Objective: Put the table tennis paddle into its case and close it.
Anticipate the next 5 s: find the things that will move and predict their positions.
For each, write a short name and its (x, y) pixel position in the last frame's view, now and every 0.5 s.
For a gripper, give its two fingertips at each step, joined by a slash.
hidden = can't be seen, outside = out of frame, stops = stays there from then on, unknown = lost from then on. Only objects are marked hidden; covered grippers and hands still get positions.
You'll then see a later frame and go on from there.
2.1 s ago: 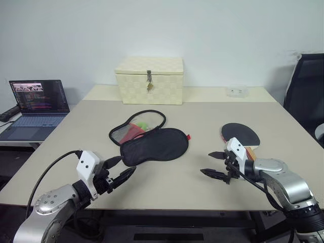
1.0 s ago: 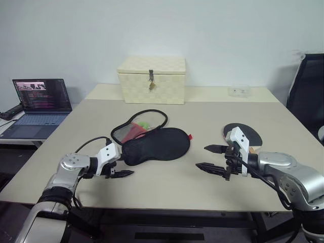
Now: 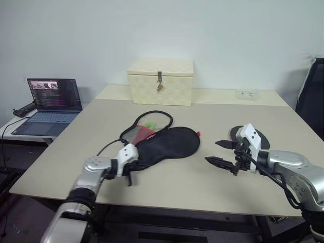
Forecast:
black and red paddle case: (159, 140) (156, 136) (152, 138) (155, 138) (154, 138) (156, 138) (164, 137) (173, 136) stops
table tennis paddle: (252, 144) (247, 142) (242, 141) (247, 142) (244, 141) stops
green ring zipper charm: (150, 126) (145, 126) (140, 127) (144, 126) (142, 126) (144, 126) (148, 126) (153, 127) stops
left gripper: (147, 162)/(149, 165) (185, 158)/(187, 160) (153, 150)/(161, 160) (138, 157)/(146, 172) (144, 162)/(149, 168) (154, 164)/(157, 166) (169, 158)/(174, 163) (184, 150)/(193, 160) (162, 148)/(170, 158) (140, 147)/(147, 157) (141, 147)/(148, 157)
right gripper: (215, 143)/(205, 158) (218, 139)/(208, 154) (211, 146)/(200, 161) (207, 147)/(197, 162) (208, 147)/(198, 162) (208, 147)/(198, 162) (209, 146)/(199, 161) (209, 145)/(199, 160) (200, 145)/(191, 158) (190, 145)/(183, 156) (177, 151)/(174, 154)

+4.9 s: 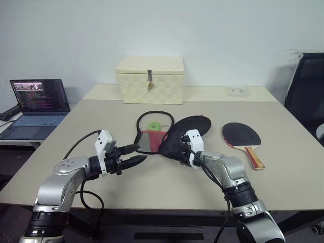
black and red paddle case: (172, 135) (177, 138) (186, 138) stops
table tennis paddle: (244, 141) (244, 141) (242, 140) (242, 141) (243, 141) (245, 139) (263, 130) (213, 117) (206, 133) (207, 134) (207, 136)
green ring zipper charm: (154, 127) (155, 128) (164, 128) stops
left gripper: (140, 146)/(147, 156) (144, 148)/(150, 158) (148, 148)/(154, 158) (149, 148)/(155, 159) (154, 146)/(158, 158) (157, 141)/(160, 154) (152, 147)/(156, 159) (151, 145)/(155, 158) (150, 145)/(155, 158) (148, 145)/(153, 157) (144, 144)/(150, 153)
right gripper: (172, 151)/(170, 154) (195, 151)/(193, 154) (208, 147)/(206, 149) (237, 128)/(230, 138) (247, 135)/(239, 147) (247, 143)/(241, 150) (261, 140)/(259, 142) (215, 131)/(212, 132) (208, 143)/(205, 145) (208, 140)/(202, 143) (202, 126)/(192, 136)

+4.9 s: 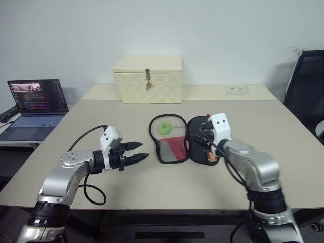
black and red paddle case: (187, 139) (188, 139) (191, 138) (204, 134) (204, 138) (204, 138) (201, 138) (195, 138) (173, 151) (171, 168) (171, 171)
table tennis paddle: (207, 136) (207, 136) (208, 136) (207, 136) (205, 136) (205, 136) (202, 136) (196, 137) (174, 149) (172, 163) (173, 166)
green ring zipper charm: (165, 128) (165, 128) (166, 127) (165, 127) (163, 128) (163, 127) (162, 128) (157, 129) (152, 130) (150, 135) (150, 136)
left gripper: (143, 144)/(149, 154) (148, 143)/(152, 148) (161, 138)/(163, 139) (190, 117)/(191, 118) (179, 124)/(180, 126) (163, 130)/(165, 132) (159, 132)/(160, 134) (154, 143)/(155, 144) (150, 164)/(151, 166) (153, 171)/(153, 173) (153, 170)/(154, 172)
right gripper: (201, 127)/(191, 137) (206, 126)/(196, 134) (215, 123)/(205, 130) (233, 125)/(221, 129) (233, 132)/(220, 136) (218, 137)/(211, 141) (209, 141)/(206, 144) (200, 143)/(198, 145) (179, 156)/(177, 158) (178, 172)/(176, 174) (179, 175)/(177, 177)

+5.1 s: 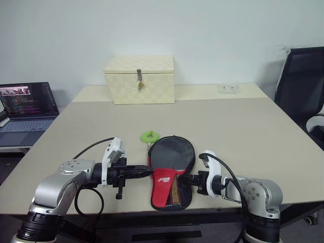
black and red paddle case: (172, 172) (174, 173) (175, 174) (176, 174) (177, 174) (177, 174) (177, 174) (179, 174) (180, 174) (179, 174) (177, 174)
table tennis paddle: (173, 167) (176, 168) (176, 168) (178, 168) (179, 168) (179, 168) (179, 168) (181, 168) (182, 169) (181, 169) (178, 169)
green ring zipper charm: (150, 137) (151, 138) (152, 138) (154, 137) (155, 137) (156, 136) (156, 135) (169, 126) hidden (216, 141) (210, 152)
left gripper: (153, 170)/(154, 172) (153, 169)/(153, 171) (143, 156)/(144, 158) (142, 141)/(150, 145) (144, 133)/(156, 139) (150, 136)/(159, 140) (156, 138)/(158, 140) (167, 128)/(169, 129) (193, 129)/(195, 131) (212, 142)/(213, 144) (211, 154)/(213, 156)
right gripper: (179, 176)/(178, 178) (202, 176)/(196, 178) (178, 150)/(166, 162) (176, 151)/(164, 162) (176, 152)/(164, 162) (177, 154)/(165, 164) (178, 153)/(167, 164) (181, 160)/(171, 171) (181, 168)/(170, 179) stops

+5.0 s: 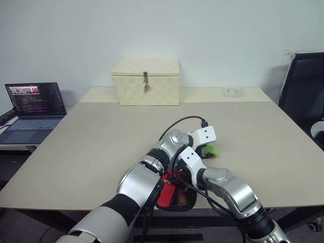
table tennis paddle: (178, 169) (178, 168) (180, 168) (180, 168) (180, 168) (181, 168) (183, 169) (185, 169) (184, 169) (181, 168) (185, 168)
green ring zipper charm: (210, 152) (209, 158) (207, 155) (208, 157) (211, 157) (217, 154) (217, 193) (208, 231) (212, 221) stops
left gripper: (211, 154)/(213, 156) (185, 116)/(199, 121) (182, 136)/(190, 151) (182, 147)/(189, 164) (184, 148)/(190, 166) (186, 150)/(191, 169) (187, 151)/(193, 170) (192, 153)/(198, 171) (188, 150)/(195, 167) (164, 142)/(172, 157) (131, 150)/(142, 164)
right gripper: (178, 167)/(168, 178) (181, 165)/(171, 177) (198, 151)/(185, 165) (211, 147)/(200, 159) (211, 152)/(205, 162) (218, 154)/(216, 156) (217, 196)/(214, 199) (213, 231)/(211, 235) (211, 193)/(209, 207) (215, 143)/(209, 153) (213, 137)/(207, 145)

